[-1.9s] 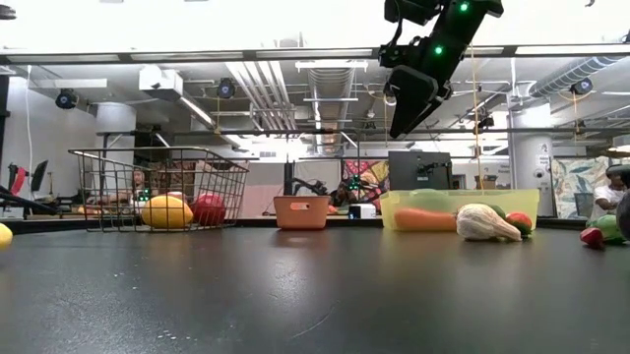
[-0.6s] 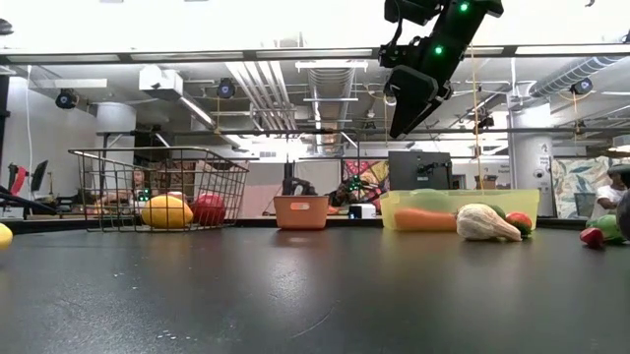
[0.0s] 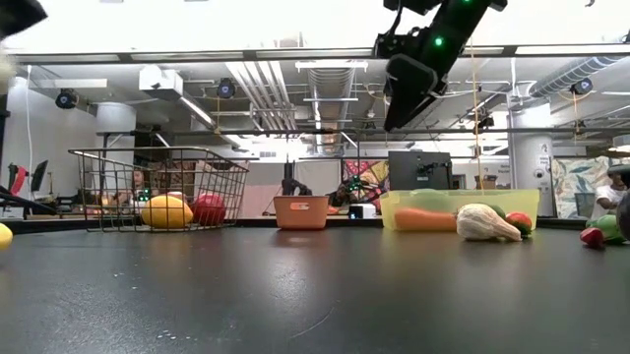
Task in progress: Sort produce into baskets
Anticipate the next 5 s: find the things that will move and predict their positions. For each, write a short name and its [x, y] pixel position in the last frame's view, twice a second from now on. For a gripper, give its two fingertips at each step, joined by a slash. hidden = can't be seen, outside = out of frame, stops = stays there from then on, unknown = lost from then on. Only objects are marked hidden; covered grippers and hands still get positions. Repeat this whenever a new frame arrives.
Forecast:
white garlic bulb: [2, 69] hidden hidden hidden [262, 7] [263, 10] [263, 12] [269, 20] [280, 54] [290, 110] [298, 159]
left gripper: [0, 61]/[0, 69] outside outside outside [256, 0]/[255, 13] [257, 0]/[256, 17] [258, 0]/[257, 20] [258, 1]/[259, 25] [238, 21]/[242, 47] [204, 69]/[206, 90] [178, 115]/[176, 131]
right gripper: [385, 129]/[390, 131] [354, 88]/[362, 90] [344, 51]/[349, 59] [301, 23]/[306, 31] [266, 4]/[271, 10] [252, 4]/[258, 10] [250, 6]/[255, 13] [257, 17]/[261, 24] [267, 54]/[272, 59] [280, 112]/[290, 113] [292, 160]/[308, 159]

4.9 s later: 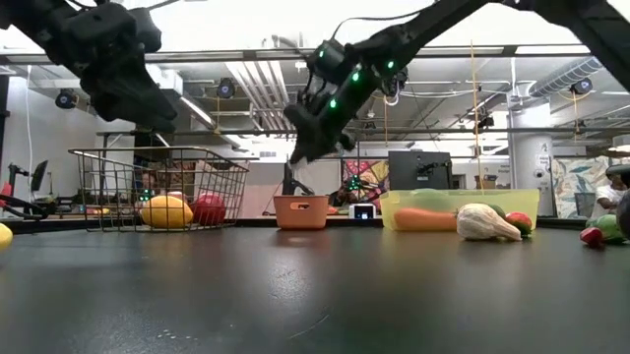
left gripper: [177, 115]/[175, 131] [181, 115]/[178, 130] [185, 114]/[181, 129] [193, 117]/[188, 131] [203, 119]/[198, 133] [210, 109]/[206, 124] [219, 94]/[216, 108] [222, 87]/[220, 102] stops
right gripper: [290, 162]/[306, 160] [299, 152]/[314, 153] [309, 143]/[322, 145] [332, 113]/[343, 121] [380, 78]/[387, 88] [441, 96]/[446, 98] [511, 133]/[517, 134] [567, 178]/[591, 177] [580, 210]/[607, 208] [591, 229]/[620, 227] [600, 233]/[623, 231]

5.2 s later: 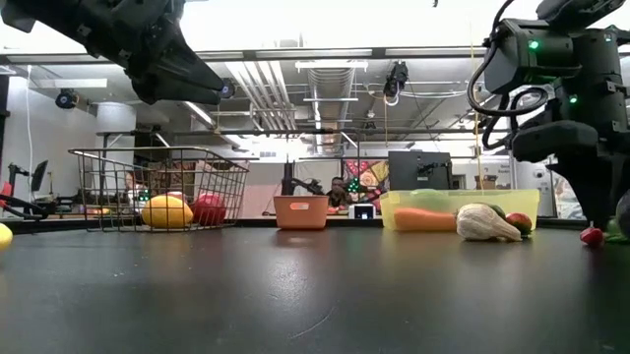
small green vegetable: [617, 229] [445, 134] [333, 43] [311, 46] [297, 47] [297, 46] [297, 45] [296, 60] [290, 89] [285, 119] [288, 134]
left gripper: [223, 86]/[220, 101] [232, 27]/[247, 58] [279, 15]/[285, 47] [291, 33]/[294, 61] [299, 45]/[300, 65] [299, 46]/[300, 63] [299, 47]/[300, 63] [300, 63]/[299, 76] [293, 93]/[290, 103] [285, 124]/[281, 131] [288, 139]/[284, 145]
right gripper: [603, 233]/[624, 231] [439, 128]/[452, 131] [325, 31]/[332, 43] [303, 31]/[310, 44] [290, 32]/[297, 45] [291, 30]/[297, 45] [296, 23]/[301, 43] [303, 20]/[309, 45] [318, 29]/[326, 53] [333, 38]/[342, 60] [336, 45]/[347, 66]

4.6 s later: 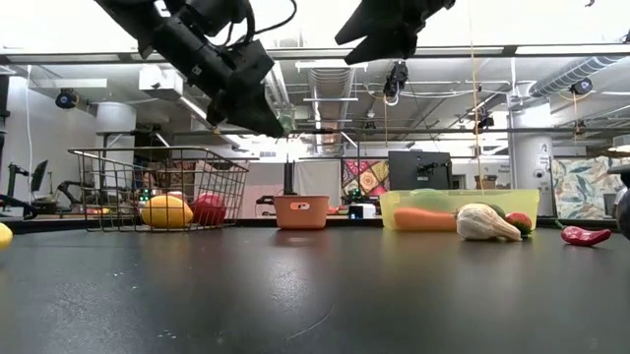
small green vegetable: [283, 125] [289, 137] [294, 149] [298, 158] hidden hidden hidden hidden hidden hidden hidden
left gripper: [283, 130]/[280, 137] [289, 141]/[286, 147] [295, 152]/[292, 158] [300, 163]/[296, 167] [304, 169]/[295, 172] [306, 143]/[296, 149] [296, 105]/[288, 114] [278, 72]/[273, 84] [264, 45]/[262, 60] stops
right gripper: [336, 40]/[345, 62] [336, 47]/[347, 67] [337, 53]/[348, 72] [338, 59]/[350, 76] [340, 61]/[352, 78] [358, 71]/[371, 90] [420, 82]/[444, 91] [503, 91]/[545, 78] [583, 98]/[627, 67] [626, 111]/[628, 80] [628, 143]/[628, 115]

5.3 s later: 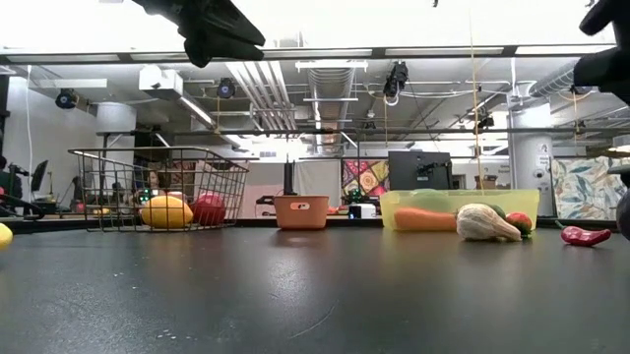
large orange fruit: hidden hidden hidden [557, 86] [416, 23] [358, 21] [342, 16] [340, 20] [341, 27] [333, 42] [308, 62]
left gripper: [265, 41]/[264, 58] [265, 41]/[264, 58] [274, 48]/[272, 64] [292, 52]/[289, 68] [316, 18]/[315, 41] [327, 0]/[326, 22] [332, 0]/[331, 12] [333, 0]/[332, 13] [333, 2]/[332, 19] [327, 14]/[324, 31] [305, 34]/[301, 49]
right gripper: [628, 157]/[628, 133] [628, 194]/[628, 178] [615, 155]/[628, 145] [564, 73]/[586, 79] [425, 1]/[429, 28] [362, 4]/[369, 30] [346, 1]/[354, 27] [342, 2]/[352, 33] [341, 8]/[352, 41] [342, 5]/[349, 36] [342, 2]/[346, 32]

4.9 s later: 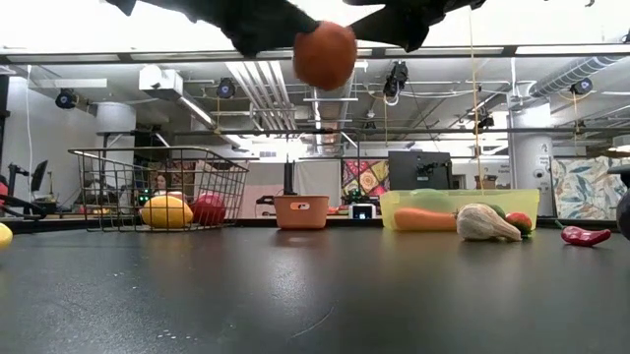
large orange fruit: [325, 55] [240, 89] [202, 119] [195, 146] [188, 173] [194, 188] [201, 200] [195, 207] stops
yellow lemon: [166, 212] [166, 212] [166, 212] [166, 212] [166, 212] [164, 212] [161, 211] [153, 211] stops
left gripper: [321, 26]/[317, 42] [244, 68]/[235, 76] [210, 103]/[200, 106] [206, 131]/[196, 133] [202, 160]/[193, 160] [203, 164]/[190, 162] [207, 155]/[191, 153] [216, 112]/[207, 124] [208, 78]/[201, 95] [202, 59]/[198, 80] [203, 56]/[200, 78]
right gripper: [344, 0]/[346, 30] [338, 10]/[345, 40] [337, 19]/[346, 48] [338, 27]/[347, 55] [339, 35]/[349, 62] [340, 36]/[349, 64] [340, 37]/[350, 65] [342, 41]/[352, 68] [342, 42]/[353, 71] [345, 49]/[360, 80] [379, 65]/[400, 94]

